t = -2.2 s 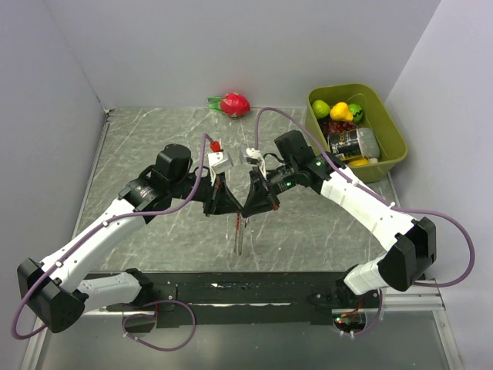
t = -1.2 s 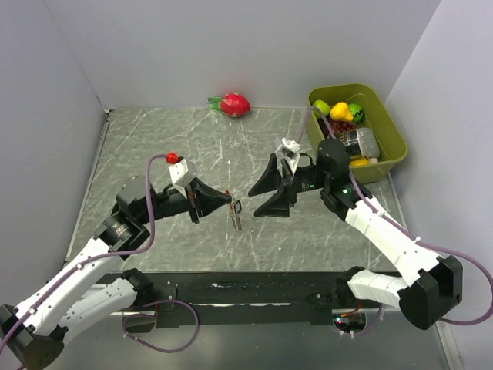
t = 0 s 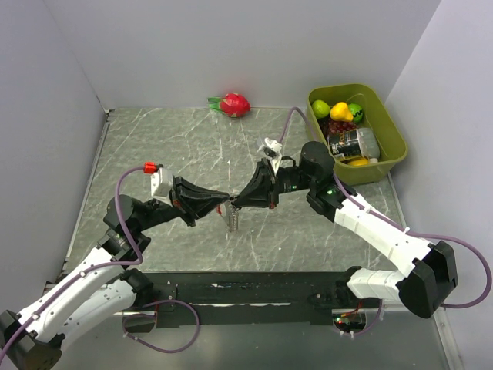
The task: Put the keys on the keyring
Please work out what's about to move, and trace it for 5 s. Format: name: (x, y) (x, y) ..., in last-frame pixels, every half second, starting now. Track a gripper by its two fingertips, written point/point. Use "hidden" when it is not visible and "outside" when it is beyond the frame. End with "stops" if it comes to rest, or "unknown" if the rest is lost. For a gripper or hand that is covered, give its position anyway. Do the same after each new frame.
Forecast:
metal keyring holder with red handle: (228, 215) (227, 221) (227, 233) (229, 237) (229, 237) (229, 238) (229, 239) (229, 238) (236, 234) (242, 227) (228, 225)
key with black tag: (235, 204) (236, 213) (232, 246) (228, 267) stops
robot's left gripper: (228, 194)/(228, 194) (227, 195)/(227, 195) (225, 194)/(225, 194) (224, 193)/(224, 193) (220, 200)/(222, 202) (219, 221)/(231, 224) (227, 218)/(239, 222) (227, 216)/(239, 220) (222, 205)/(232, 211) (228, 198)/(234, 207) (231, 206)/(234, 214)
robot's right gripper: (233, 203)/(233, 203) (232, 212)/(232, 212) (232, 212)/(232, 212) (232, 217)/(232, 213) (230, 233)/(232, 230) (239, 241)/(245, 235) (243, 248)/(248, 242) (245, 249)/(248, 246) (246, 239)/(246, 239) (234, 211)/(234, 211) (236, 216)/(236, 216)

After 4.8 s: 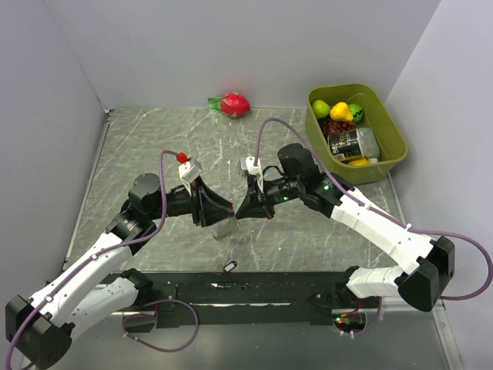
metal keyring holder with red handle: (226, 224) (233, 227) (249, 234) (242, 234) (234, 222) (237, 226) (238, 222) (222, 212) (198, 193) (176, 184) (175, 185)
robot's left gripper: (230, 204)/(234, 212) (234, 209)/(235, 214) (238, 215)/(238, 215) (236, 213)/(236, 213) (235, 209)/(238, 218) (238, 211)/(239, 216) (237, 210)/(237, 210) (224, 202)/(224, 202) (187, 174)/(187, 174) (168, 170)/(168, 170) (171, 173)/(171, 173)
robot's right gripper: (236, 216)/(236, 216) (236, 216)/(236, 216) (238, 217)/(238, 217) (236, 218)/(236, 215) (237, 212)/(237, 212) (238, 212)/(238, 212) (241, 212)/(243, 193) (250, 211)/(255, 185) (231, 253)/(240, 233) (212, 275)/(219, 257) (218, 274)/(223, 262)

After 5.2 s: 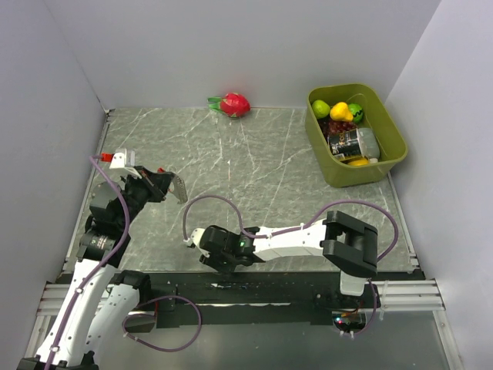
metal keyring holder with red handle: (174, 185) (175, 185) (185, 192) (205, 213) (217, 224) (223, 223) (230, 219) (233, 220) (233, 225) (228, 217) (227, 216)
key with black tag: hidden hidden (239, 218) (238, 217) (236, 216) (234, 216) (236, 218) (235, 215) (234, 213) (234, 212) (232, 209)
robot's left gripper: (171, 173)/(171, 173) (171, 174)/(171, 174) (178, 178)/(178, 178) (200, 198)/(200, 198) (219, 214)/(219, 214) (225, 213)/(225, 213) (227, 211)/(227, 211) (226, 210)/(226, 210) (227, 211)/(227, 211) (225, 210)/(225, 210) (225, 205)/(225, 205)
robot's right gripper: (220, 271)/(223, 265) (223, 268)/(223, 268) (233, 228)/(233, 228) (241, 206)/(241, 206) (233, 206)/(233, 206) (231, 210)/(231, 210) (229, 209)/(229, 209) (231, 208)/(231, 208) (232, 205)/(232, 205) (232, 207)/(232, 207) (237, 218)/(236, 202)

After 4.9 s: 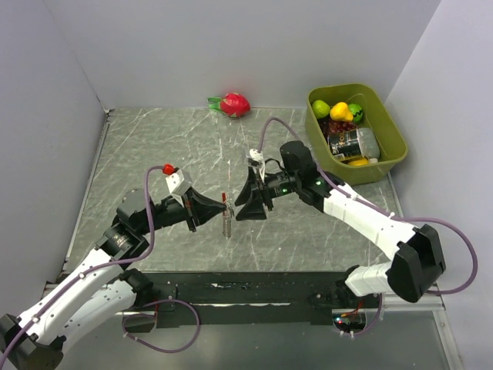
metal keyring holder with red handle: (226, 215) (229, 216) (229, 214) (229, 215) (230, 218) (234, 224) (234, 223) (237, 221) (236, 222) (235, 212) (234, 206)
key with black tag: (232, 209) (233, 209) (233, 208) (234, 211) (236, 212) (241, 214) (244, 215) (244, 214) (241, 212) (240, 203) (240, 199)
robot's left gripper: (225, 206)/(225, 206) (227, 204)/(227, 204) (228, 203)/(228, 203) (228, 205)/(228, 205) (223, 201)/(224, 203) (225, 194)/(231, 206) (230, 199)/(233, 207) (234, 206)/(234, 206) (232, 203)/(232, 203) (229, 193)/(229, 193) (228, 191)/(228, 191)
robot's right gripper: (236, 218)/(235, 204) (241, 212)/(239, 188) (234, 206)/(232, 191) (227, 203)/(227, 203) (226, 201)/(226, 201) (232, 206)/(232, 206) (235, 209)/(235, 209) (235, 207)/(235, 207) (234, 205)/(234, 205) (233, 212)/(231, 197) (243, 205)/(244, 183)

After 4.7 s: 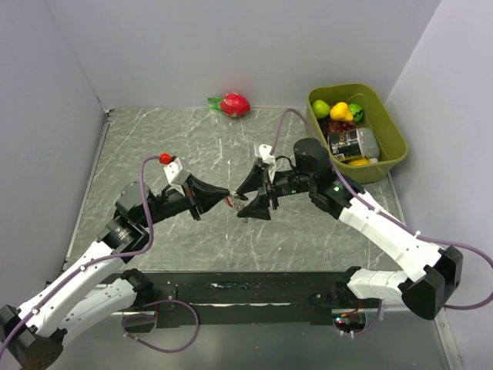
metal keyring holder with red handle: (235, 203) (233, 209) (232, 213) (234, 215) (236, 216) (237, 215) (238, 211) (239, 208) (230, 204) (242, 211) (236, 199)
key with black tag: (241, 197) (238, 202) (238, 205) (241, 206) (244, 207) (246, 208) (247, 208) (249, 205) (240, 195) (246, 197) (244, 197)
robot's left gripper: (228, 191)/(228, 191) (229, 192)/(229, 192) (229, 194)/(229, 194) (229, 194)/(229, 194) (232, 181)/(238, 198) (234, 184)/(238, 197) (238, 193)/(240, 200) (241, 196)/(241, 196) (233, 192)/(233, 192) (237, 191)/(237, 191) (238, 190)/(238, 190)
robot's right gripper: (237, 214)/(236, 192) (241, 201)/(240, 180) (233, 196)/(232, 188) (233, 196)/(233, 196) (235, 192)/(235, 192) (240, 201)/(240, 201) (240, 200)/(240, 200) (243, 200)/(242, 195) (249, 198)/(250, 173) (244, 196)/(241, 177) (242, 193)/(241, 189)

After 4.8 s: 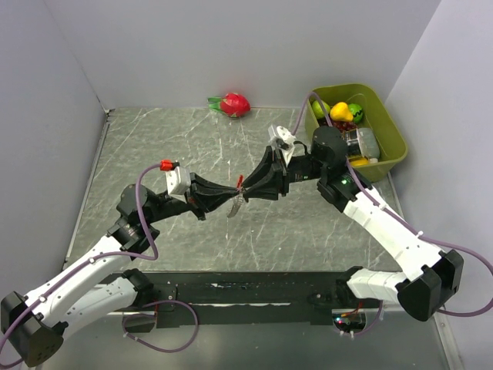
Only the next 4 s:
metal keyring holder with red handle: (237, 197) (235, 202) (237, 205) (240, 206) (240, 207) (240, 208) (237, 214) (234, 232) (234, 241)
key with black tag: (245, 197) (243, 197) (241, 199) (241, 201) (241, 202) (242, 203) (241, 213) (239, 225) (232, 227)
robot's left gripper: (238, 190)/(238, 190) (237, 189)/(237, 189) (237, 188)/(237, 188) (236, 188)/(236, 188) (236, 190)/(236, 190) (236, 190)/(236, 190) (216, 170)/(232, 195) (195, 165)/(217, 186) (196, 168)/(218, 186)
robot's right gripper: (242, 194)/(241, 186) (242, 193)/(242, 191) (235, 200)/(235, 200) (245, 206)/(245, 185) (240, 197)/(240, 182) (236, 192)/(236, 192) (234, 199)/(234, 199) (242, 220)/(242, 220) (222, 216)/(222, 216)

